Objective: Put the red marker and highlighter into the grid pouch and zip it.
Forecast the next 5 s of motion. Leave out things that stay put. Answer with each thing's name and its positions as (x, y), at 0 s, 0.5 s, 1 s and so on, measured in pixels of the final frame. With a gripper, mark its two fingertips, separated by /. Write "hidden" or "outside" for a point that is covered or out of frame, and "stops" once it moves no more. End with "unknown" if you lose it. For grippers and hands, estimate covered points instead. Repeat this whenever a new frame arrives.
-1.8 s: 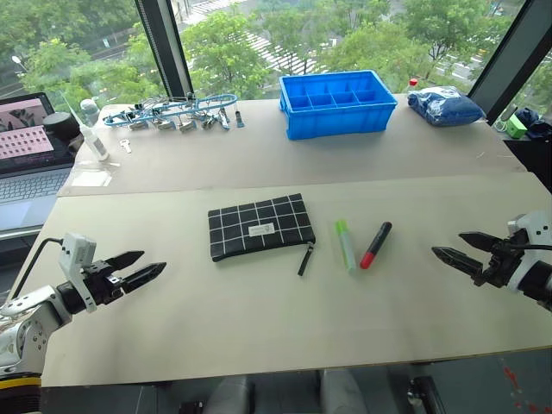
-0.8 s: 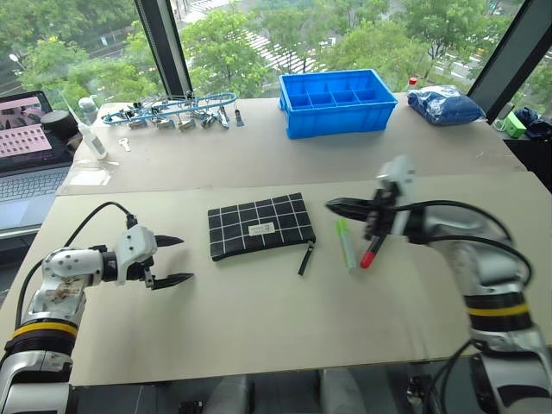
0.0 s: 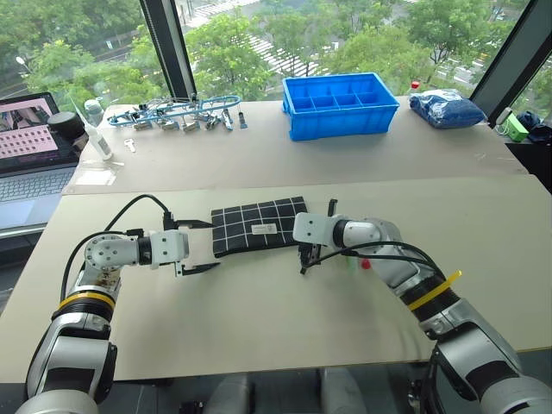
black grid zipper pouch: (261, 227) (265, 226) (267, 223) (260, 215) (246, 193) (246, 185) (254, 186) (257, 188) (260, 192) (255, 196) (245, 194)
left gripper: (216, 225)/(221, 263) (224, 217)/(230, 254) (235, 235)/(238, 248) (230, 223)/(231, 228) (214, 209)/(216, 213) (214, 203)/(217, 208) (223, 206)/(226, 210) (225, 205)/(228, 209) (225, 204)/(228, 208) (218, 206)/(221, 210) (206, 217)/(210, 220)
right gripper: (305, 228)/(300, 247) (308, 231)/(303, 249) (309, 231)/(304, 249) (302, 221)/(296, 232) (331, 181)/(316, 193) (319, 181)/(300, 193) (300, 184)/(285, 196) (289, 183)/(282, 189) (257, 201)/(253, 205) (240, 213)/(236, 218) (262, 206)/(255, 214)

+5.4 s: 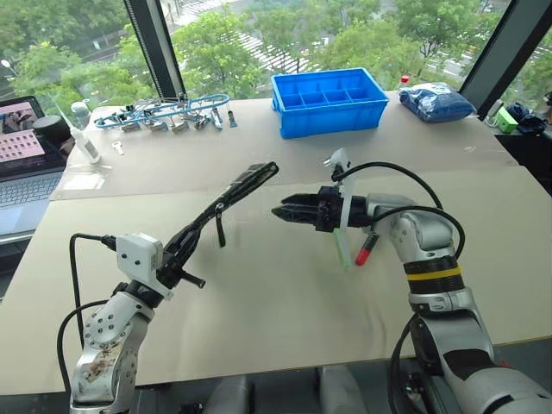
black grid zipper pouch: (236, 193) (237, 184) (241, 196) (248, 205) (256, 204) (262, 202) (259, 200) (260, 197) (265, 202) (270, 209) (267, 207)
black marker with red cap: (370, 242) (373, 243) (373, 243) (373, 243) (371, 242) (369, 240) (366, 234) (370, 213) (339, 186) (323, 200) (325, 200)
left gripper: (196, 225)/(201, 229) (193, 216)/(198, 220) (197, 220)/(201, 224) (204, 223)/(208, 228) (213, 222)/(216, 227) (219, 221)/(223, 226) (216, 219)/(219, 224) (216, 215)/(220, 220) (222, 219)/(225, 224) (229, 225)/(232, 230) (227, 222)/(231, 227)
right gripper: (280, 201)/(271, 210) (303, 197)/(293, 206) (360, 200)/(344, 208) (383, 214)/(365, 221) (377, 225)/(361, 232) (372, 236)/(358, 242) (371, 237)/(363, 242) (375, 214)/(369, 219) (348, 183)/(344, 192) (331, 193)/(329, 204) (331, 192)/(329, 203)

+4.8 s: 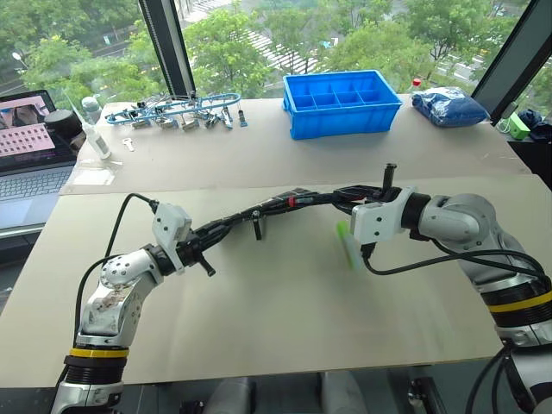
black grid zipper pouch: (268, 208) (266, 209) (264, 211) (257, 195) (272, 211) (271, 211) (269, 210) (266, 202) (267, 210) (267, 211) (260, 209)
black marker with red cap: (326, 198) (311, 202) (289, 206) hidden (291, 208) (290, 208) (289, 209) hidden hidden hidden hidden
green highlighter: (348, 247) (347, 246) (344, 246) (344, 246) (344, 246) (344, 247) (343, 237) (339, 197) (324, 198) (321, 210) (298, 210)
right gripper: (334, 191)/(331, 202) (314, 195)/(312, 205) (285, 200)/(283, 210) (308, 168)/(300, 196) (359, 216)/(342, 228) (348, 244)/(335, 256) (345, 241)/(338, 249) (346, 198)/(339, 206) (331, 191)/(327, 208) (327, 202)/(325, 217) (304, 199)/(304, 216)

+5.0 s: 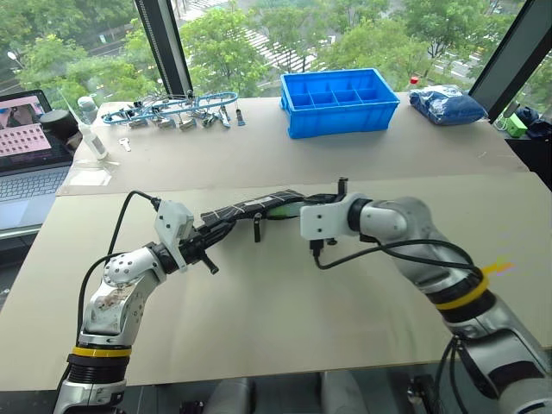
black grid zipper pouch: (260, 209) (262, 210) (267, 211) (271, 211) (273, 213) (271, 213) (271, 213) (278, 216) (286, 223) (288, 234) (289, 242)
green highlighter: (298, 210) (285, 209) (282, 209) (282, 209) hidden hidden hidden hidden hidden hidden hidden
left gripper: (232, 220)/(235, 225) (230, 221)/(234, 226) (228, 221)/(232, 227) (230, 221)/(233, 226) (231, 224)/(235, 229) (232, 226)/(236, 231) (233, 225)/(236, 230) (235, 224)/(238, 229) (227, 224)/(233, 229) (192, 226)/(209, 233) (150, 232)/(175, 235)
right gripper: (304, 199)/(304, 216) (315, 216)/(310, 234) (341, 237)/(332, 257) (308, 249)/(295, 268) (259, 232)/(248, 244) (276, 225)/(272, 229) (327, 224)/(321, 228) (372, 218)/(360, 227) (407, 210)/(389, 224) (415, 219)/(395, 233) (416, 230)/(394, 244)

